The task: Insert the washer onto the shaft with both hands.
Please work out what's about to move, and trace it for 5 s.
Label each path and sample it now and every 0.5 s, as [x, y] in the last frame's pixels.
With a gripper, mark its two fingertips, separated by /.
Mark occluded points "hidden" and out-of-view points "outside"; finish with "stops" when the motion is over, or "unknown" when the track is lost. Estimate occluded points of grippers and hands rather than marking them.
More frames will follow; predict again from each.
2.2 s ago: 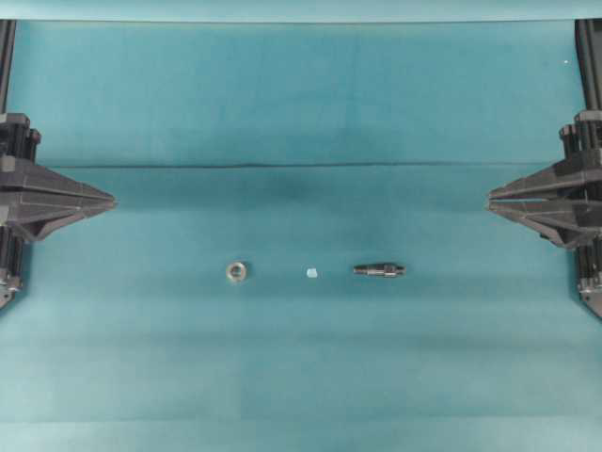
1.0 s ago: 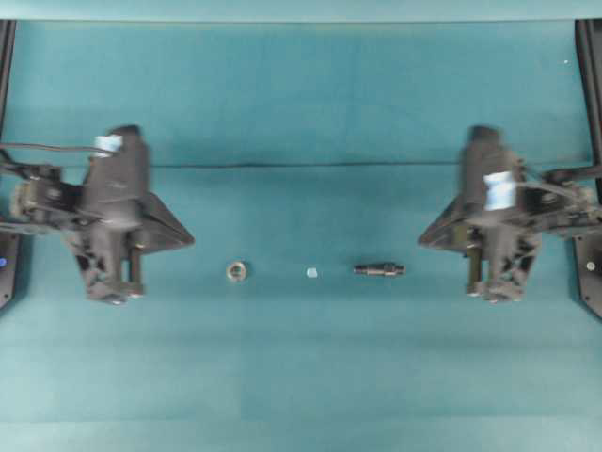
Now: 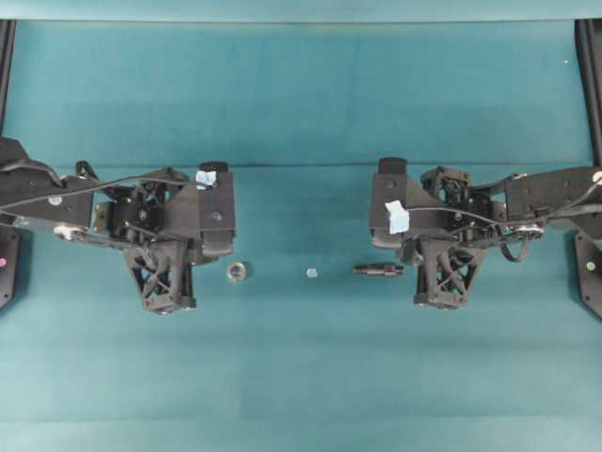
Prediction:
robot's left gripper: [221, 257]/[221, 258] [231, 240]/[231, 285] [235, 235]/[235, 294] [242, 237]/[242, 295] [241, 239]/[242, 296] [245, 246]/[245, 302] [246, 246]/[246, 301] [246, 245]/[246, 301] [245, 245]/[246, 301] [245, 245]/[246, 300] [246, 253]/[246, 295]
robot's right gripper: [399, 255]/[399, 252] [397, 283]/[399, 219] [397, 288]/[398, 226] [395, 295]/[395, 234] [391, 298]/[391, 239] [389, 299]/[389, 239] [393, 299]/[393, 240] [390, 300]/[390, 242] [388, 297]/[389, 238] [388, 296]/[389, 238] [388, 287]/[389, 247]

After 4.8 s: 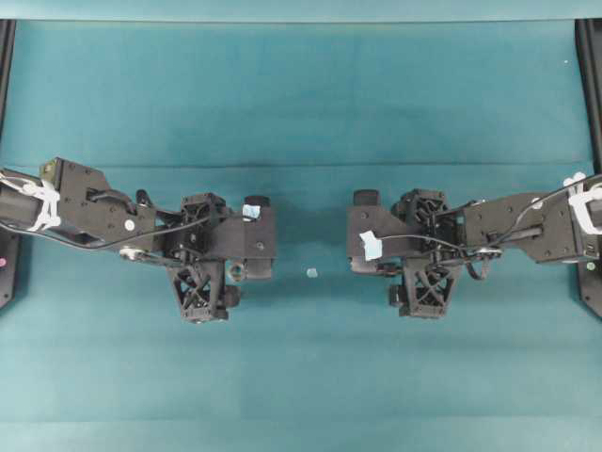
silver metal washer: [236, 272] [236, 272] [236, 272] [239, 270] [247, 266] [255, 262] [260, 259] [268, 254] [281, 256] [285, 259] [289, 261]
dark threaded metal shaft: [379, 270] [379, 270] [379, 270] [375, 268] [366, 264] [357, 260] [353, 259] [356, 270] [338, 271] [331, 270] [323, 269]
robot's left gripper: [245, 246]/[246, 300] [247, 266]/[247, 286] [246, 267]/[246, 287] [245, 267]/[246, 287] [248, 264]/[248, 284] [265, 253]/[265, 275] [267, 247]/[267, 269] [276, 243]/[276, 265] [290, 244]/[290, 267] [296, 248]/[297, 270] [297, 250]/[298, 272]
robot's right gripper: [388, 292]/[388, 242] [388, 272]/[388, 262] [388, 269]/[388, 264] [388, 270]/[388, 264] [385, 266]/[385, 260] [367, 263]/[368, 257] [364, 263]/[364, 257] [366, 274]/[366, 268] [349, 276]/[349, 270] [339, 275]/[339, 269] [332, 273]/[332, 267]

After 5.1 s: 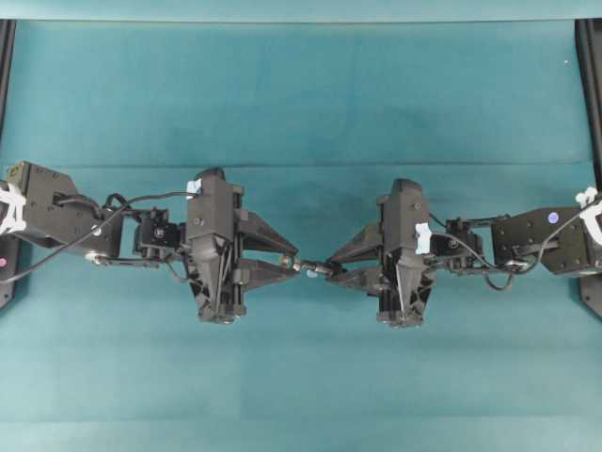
silver metal washer: [290, 262] [293, 263] [299, 262] [307, 263] [310, 263] [309, 266] [310, 265] [312, 260] [317, 254] stops
dark threaded metal shaft: [322, 268] [315, 266] [314, 266] [317, 265] [317, 264] [314, 266] [314, 266] [312, 261] [316, 255] stops
robot's left gripper: [297, 251]/[298, 273] [302, 251]/[303, 273] [306, 252]/[307, 274] [312, 252]/[313, 274] [312, 255]/[313, 277] [316, 257]/[317, 278] [318, 253]/[319, 274] [330, 235]/[332, 253] [314, 224]/[318, 265] [300, 225]/[304, 265] [288, 232]/[292, 272]
robot's right gripper: [332, 273]/[332, 267] [327, 271]/[327, 265] [325, 272]/[325, 266] [323, 269]/[323, 263] [322, 268]/[322, 262] [315, 269]/[315, 263] [315, 269]/[315, 263] [310, 265]/[310, 259] [331, 259]/[331, 253] [331, 258]/[331, 252] [331, 265]/[331, 259]

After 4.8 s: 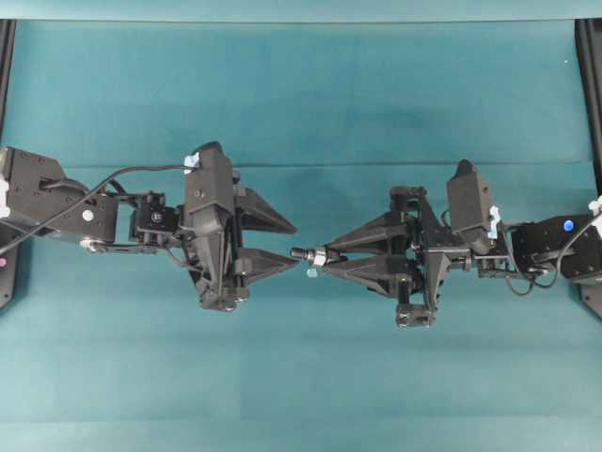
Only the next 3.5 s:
silver metal washer: [318, 256] [318, 262] [318, 264] [318, 266] [321, 280] stops
dark threaded metal shaft: [316, 256] [316, 262] [317, 263] [317, 265] [320, 279] stops
robot's left gripper: [296, 227]/[300, 266] [282, 242]/[285, 281] [275, 244]/[279, 283] stops
robot's right gripper: [331, 261]/[331, 255] [331, 266]/[331, 260] [332, 268]/[332, 262] [332, 270]/[332, 264] [335, 284]/[334, 277] stops

